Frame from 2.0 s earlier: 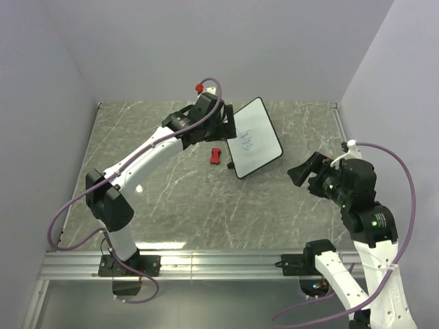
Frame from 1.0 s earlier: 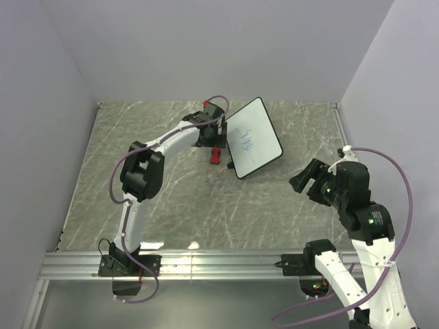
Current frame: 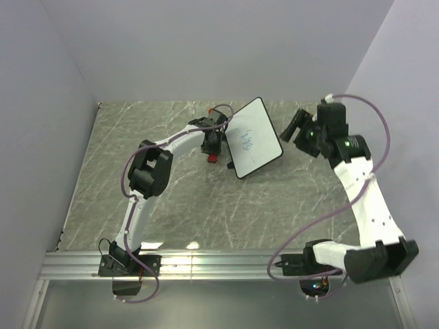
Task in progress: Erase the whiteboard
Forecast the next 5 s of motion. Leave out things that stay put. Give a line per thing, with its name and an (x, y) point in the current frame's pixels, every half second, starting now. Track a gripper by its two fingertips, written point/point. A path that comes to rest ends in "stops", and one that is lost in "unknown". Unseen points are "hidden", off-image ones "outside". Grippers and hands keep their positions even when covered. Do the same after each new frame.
red eraser: (213, 155) (214, 156) (232, 129) (243, 132) (248, 141) (234, 141) (245, 143) (249, 137) (241, 133) (256, 139) (256, 143)
small black-framed whiteboard: (252, 138) (252, 138) (252, 138) (250, 135) (250, 136) (254, 142) (254, 143) (252, 144) (250, 148) stops
robot's left gripper: (211, 154)/(216, 155) (214, 155)/(217, 155) (232, 127)/(236, 127) (243, 130)/(247, 130) (248, 140)/(251, 140) (234, 141)/(237, 141) (255, 143)/(258, 143) (246, 134)/(249, 133) (241, 132)/(243, 132) (260, 139)/(263, 139) (259, 141)/(262, 141)
robot's right gripper: (281, 136)/(299, 146) (267, 117)/(281, 124) (268, 126)/(282, 133) (268, 132)/(271, 134) (268, 135)/(269, 135) (269, 143)/(271, 144) (268, 143)/(269, 143) (267, 145)/(268, 146) (265, 150)/(266, 150) stops

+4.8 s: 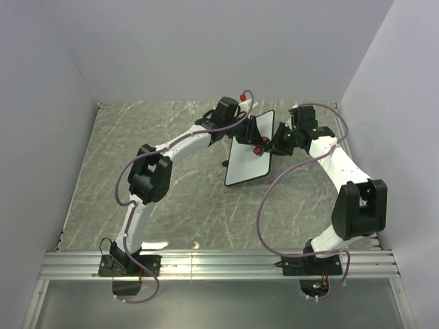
red eraser: (261, 146) (248, 137) (253, 136) (256, 147) (246, 170) (235, 168) (230, 158) (241, 164) (239, 154) (207, 142) (176, 156)
small black-framed whiteboard: (250, 149) (250, 149) (250, 150) (250, 151) (249, 150) (249, 149) (249, 149) (248, 148) (244, 147) (242, 141) (243, 136)
robot's left gripper: (262, 145)/(265, 145) (246, 134)/(248, 133) (254, 137)/(257, 137) (259, 143)/(262, 143) (243, 177)/(246, 177) (242, 171)/(245, 171) (231, 156)/(234, 155) (242, 165)/(246, 165) (245, 165)/(248, 165) (198, 126)/(202, 125) (170, 157)/(175, 156)
robot's right gripper: (265, 151)/(266, 152) (265, 152)/(266, 152) (266, 153)/(267, 153) (266, 154)/(267, 155) (265, 154)/(266, 154) (265, 153)/(266, 153) (262, 155)/(262, 155) (261, 149)/(262, 149) (256, 151)/(257, 151) (256, 143)/(257, 143) (258, 139)/(260, 141)

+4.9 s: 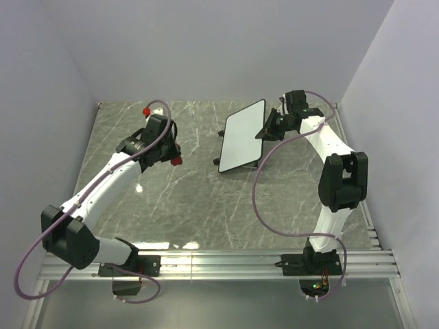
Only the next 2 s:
red eraser: (176, 155) (180, 163) (186, 170) stops
robot's left gripper: (173, 153)/(177, 152) (163, 174)/(179, 170) (165, 171)/(185, 165) (153, 156)/(174, 147) (146, 159)/(168, 149)
robot's right gripper: (258, 138)/(258, 139) (259, 144)/(270, 149) (273, 137)/(294, 146) (285, 158)/(306, 168) (296, 174)/(317, 184)

